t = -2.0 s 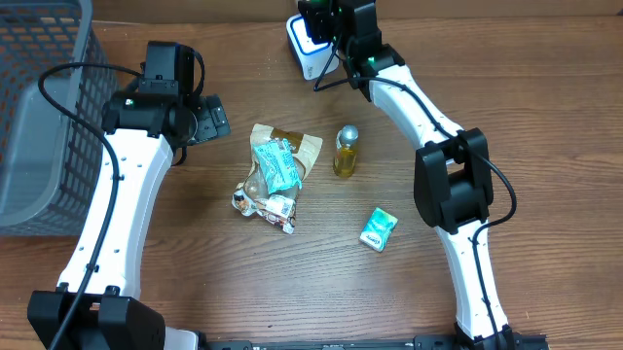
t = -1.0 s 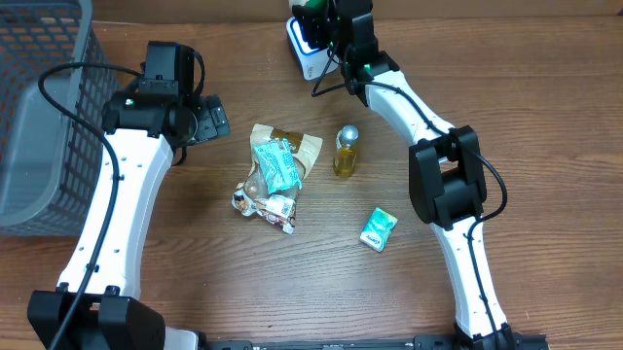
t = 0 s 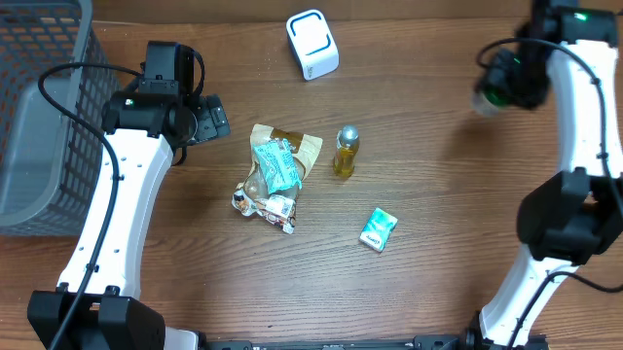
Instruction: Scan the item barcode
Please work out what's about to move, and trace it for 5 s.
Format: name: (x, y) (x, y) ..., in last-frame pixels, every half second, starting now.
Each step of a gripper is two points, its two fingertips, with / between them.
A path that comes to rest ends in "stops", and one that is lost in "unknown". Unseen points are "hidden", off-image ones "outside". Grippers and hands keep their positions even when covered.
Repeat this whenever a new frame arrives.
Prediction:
white jar with green lid: (493, 97) (512, 153) stops
robot's right gripper: (481, 91)/(506, 102) (502, 145)/(523, 159) (493, 145)/(531, 171) (508, 86)/(553, 115) (386, 84)/(436, 91) (325, 120)/(367, 115) (325, 141)/(367, 134) (326, 144)/(367, 139) (334, 145)/(366, 141) (335, 147)/(365, 144) (339, 148)/(364, 146)

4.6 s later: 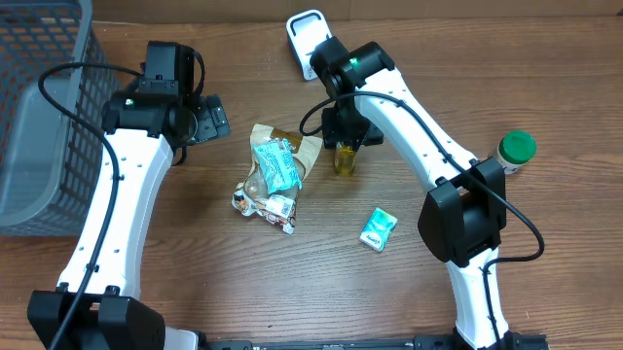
yellow bottle with silver cap: (346, 152) (357, 142) (368, 133) (374, 126) (373, 125) (373, 126) (371, 137) (369, 148) (367, 158) (370, 144) (344, 47)
robot's right gripper: (336, 147)/(364, 144) (341, 148)/(362, 146) (350, 143)/(366, 142) (394, 113)/(406, 113) (390, 118)/(401, 118) (390, 118)/(401, 118) (390, 118)/(400, 118) (372, 114)/(379, 114) (395, 159)/(403, 155) (391, 134)/(401, 131) (349, 53)/(363, 46)

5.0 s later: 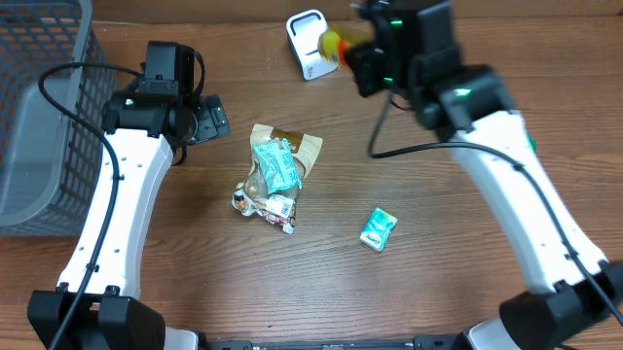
yellow bottle with silver cap: (344, 47) (325, 28) (306, 9) hidden hidden hidden hidden (474, 137) stops
robot's right gripper: (349, 53)/(363, 46) (317, 25)/(326, 13) (309, 21)/(316, 10) (307, 35)/(314, 25) (317, 27)/(326, 18) (427, 71)/(441, 68) (476, 117)/(490, 120) (470, 132)/(489, 136) (464, 128)/(500, 138) (455, 138)/(475, 147) (405, 182)/(420, 187)

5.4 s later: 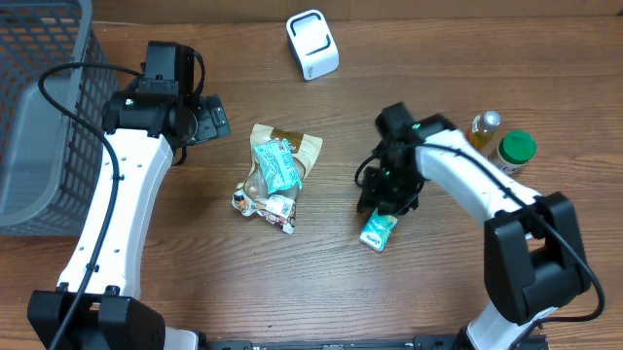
small teal tissue pack: (379, 229) (379, 229) (379, 229) (379, 229) (367, 209) (361, 196) (360, 194) (359, 195) (369, 192) (380, 187) (373, 182)
robot's right gripper: (359, 211)/(375, 215) (344, 215)/(380, 227) (358, 221)/(391, 234) (381, 227)/(393, 232) (374, 219)/(378, 221) (358, 182)/(372, 194) (340, 179)/(340, 179) (334, 184)/(334, 184) (373, 212)/(373, 212) (408, 189)/(409, 189) (389, 194)/(394, 196)

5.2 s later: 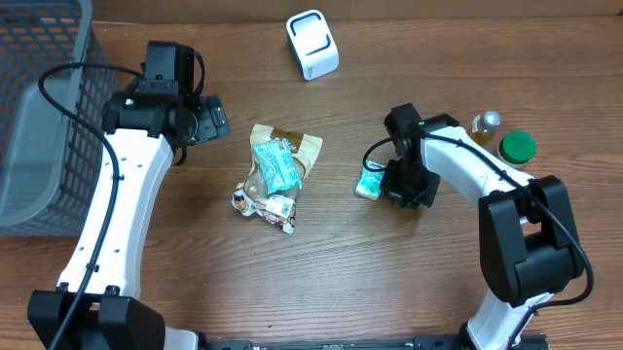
robot's right gripper: (396, 204)/(402, 206) (392, 205)/(392, 205) (375, 175)/(398, 185) (373, 173)/(398, 184) (372, 173)/(398, 184) (375, 169)/(392, 177) (377, 174)/(387, 180) (378, 177)/(388, 183) (377, 182)/(385, 186) (380, 184)/(383, 185) (382, 184)/(383, 184)

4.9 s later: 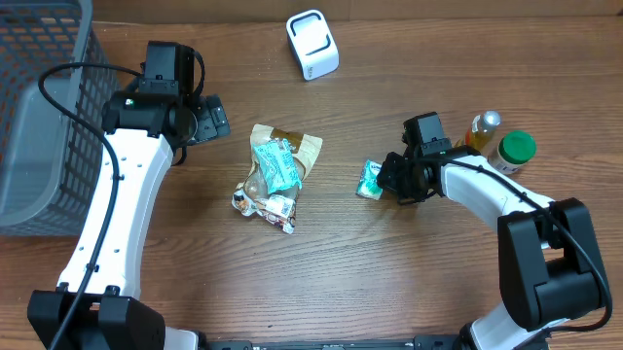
small teal tissue pack: (372, 180) (372, 180) (372, 180) (372, 180) (372, 179) (376, 165) (387, 153) (392, 163) (394, 174) (396, 184) (394, 183)
robot's right gripper: (382, 184)/(383, 184) (382, 184)/(383, 184) (382, 184)/(383, 184) (382, 184)/(384, 185) (382, 183)/(382, 183) (384, 156)/(384, 156) (402, 153)/(402, 153) (407, 166)/(407, 166) (411, 183)/(411, 183) stops

